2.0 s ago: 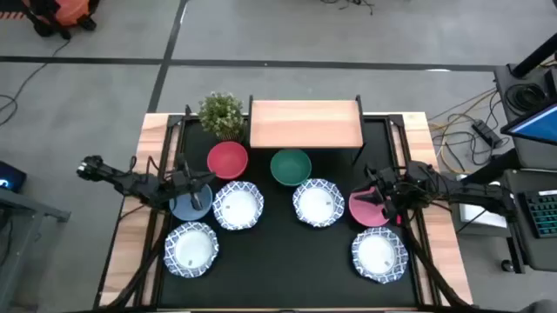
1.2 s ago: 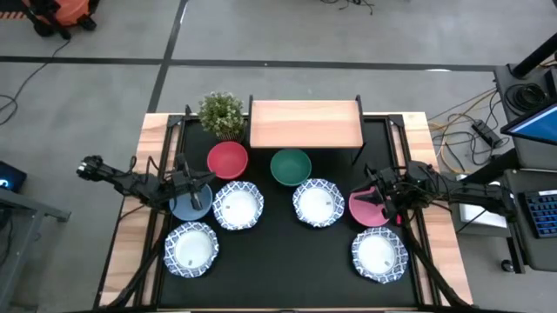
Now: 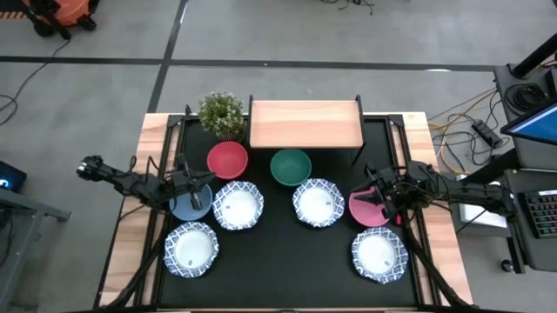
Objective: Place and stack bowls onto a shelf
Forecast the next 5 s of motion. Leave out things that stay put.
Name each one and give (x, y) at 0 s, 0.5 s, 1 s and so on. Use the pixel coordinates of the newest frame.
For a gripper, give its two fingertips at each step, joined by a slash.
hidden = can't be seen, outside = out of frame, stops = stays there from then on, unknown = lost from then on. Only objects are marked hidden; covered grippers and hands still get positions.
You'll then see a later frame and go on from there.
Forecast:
red bowl: (227, 160) (227, 160) (227, 160) (227, 160) (227, 160) (227, 160) (227, 160) (227, 160) (227, 160) (244, 147) (261, 133)
left gripper: (215, 173)/(216, 176) (215, 173)/(216, 176) (190, 156)/(192, 159) (189, 156)/(191, 159) (206, 174)/(205, 178) (224, 196)/(220, 201) (226, 165)/(220, 183) (227, 163)/(218, 180) (225, 169)/(221, 176) (241, 156)/(238, 161) (257, 143)/(255, 147)
right gripper: (352, 197)/(352, 191) (353, 197)/(352, 190) (351, 183)/(350, 177) (346, 177)/(346, 172) (344, 169)/(345, 163) (344, 159)/(345, 153) (348, 162)/(348, 156) (347, 166)/(348, 161) stops

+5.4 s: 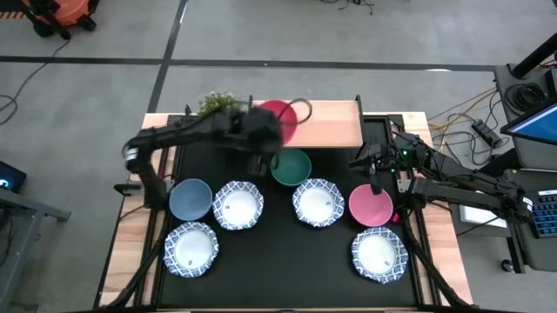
red bowl: (275, 123) (276, 118) (277, 113) stops
left gripper: (271, 132)/(269, 136) (273, 127)/(268, 132) (276, 121)/(266, 128) (275, 117)/(263, 126) (271, 164)/(268, 172) (254, 170)/(254, 175) stops
right gripper: (347, 168)/(348, 163) (347, 171)/(347, 165) (346, 173)/(346, 168) (343, 178)/(343, 173) (332, 181)/(332, 176) (324, 186)/(325, 177) (316, 185)/(318, 171) (309, 185)/(312, 171) (310, 192)/(313, 181) (315, 201)/(315, 193) (319, 210)/(317, 205)

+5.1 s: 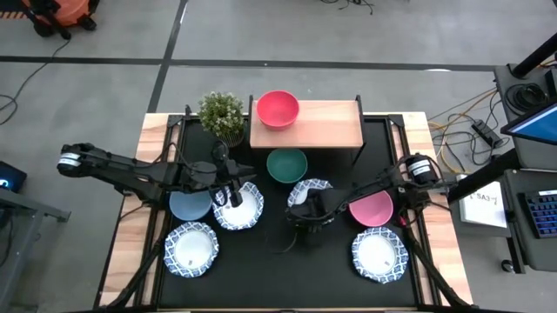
blue and white patterned dish: (313, 203) (316, 171) (320, 139) (322, 129) (324, 123) (326, 117) stops
right gripper: (319, 212)/(318, 208) (327, 184)/(326, 179) (334, 155)/(335, 151) (333, 145)/(335, 140) (331, 140)/(333, 133) (329, 135)/(332, 126) (332, 137)/(335, 126) (305, 180)/(305, 167) (291, 183)/(292, 169) (294, 179)/(294, 175) (301, 178)/(301, 173)

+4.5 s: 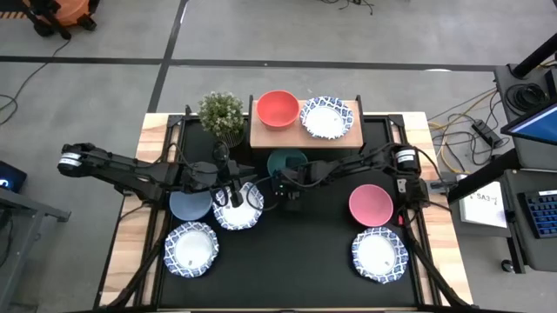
green bowl: (288, 166) (293, 167) (298, 164) (304, 140) (301, 110) (290, 98) (287, 103) stops
right gripper: (294, 179)/(294, 175) (301, 178)/(301, 173) (309, 175)/(309, 171) (317, 155)/(318, 151) (314, 124)/(314, 120) (300, 111)/(301, 107) (295, 113)/(296, 109) (293, 114)/(295, 110) stops

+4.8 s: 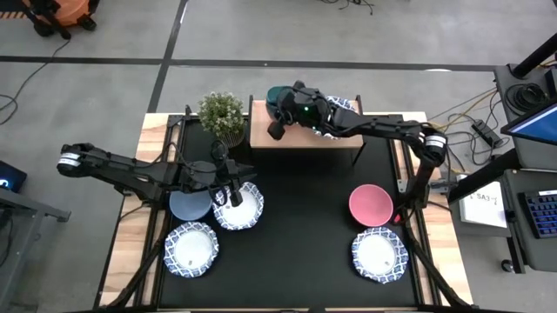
blue and white patterned dish: (238, 205) (238, 205) (238, 205) (238, 205) (238, 205) (238, 205) (238, 205) (238, 205) (243, 207) (280, 192) (308, 148)
left gripper: (254, 168)/(255, 173) (254, 168)/(255, 173) (254, 168)/(255, 173) (254, 168)/(255, 173) (254, 169)/(255, 174) (256, 182)/(256, 189) (252, 208)/(248, 222) (242, 213)/(237, 226) (237, 215)/(235, 220) (269, 201)/(268, 205) (297, 163)/(296, 166)
right gripper: (291, 116)/(292, 110) (291, 117)/(293, 109) (292, 117)/(293, 107) (296, 115)/(297, 103) (296, 118)/(296, 109) (305, 149)/(304, 144) (328, 185)/(329, 181) (334, 188)/(334, 184) (335, 189)/(335, 185) (343, 192)/(343, 187) (348, 194)/(347, 190)

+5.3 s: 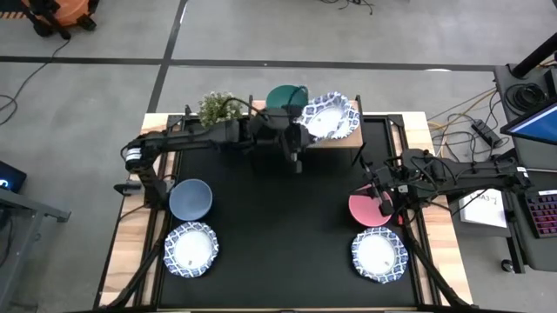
blue and white patterned dish: (323, 117) (332, 110) (331, 114) stops
left gripper: (312, 136)/(312, 140) (330, 130)/(329, 132) (330, 123)/(330, 127) (327, 119)/(331, 130) (326, 121)/(331, 133) (324, 122)/(327, 134) (318, 132)/(320, 144) (261, 183)/(259, 196) (218, 228)/(214, 241) (201, 212)/(208, 226) (200, 210)/(207, 222)

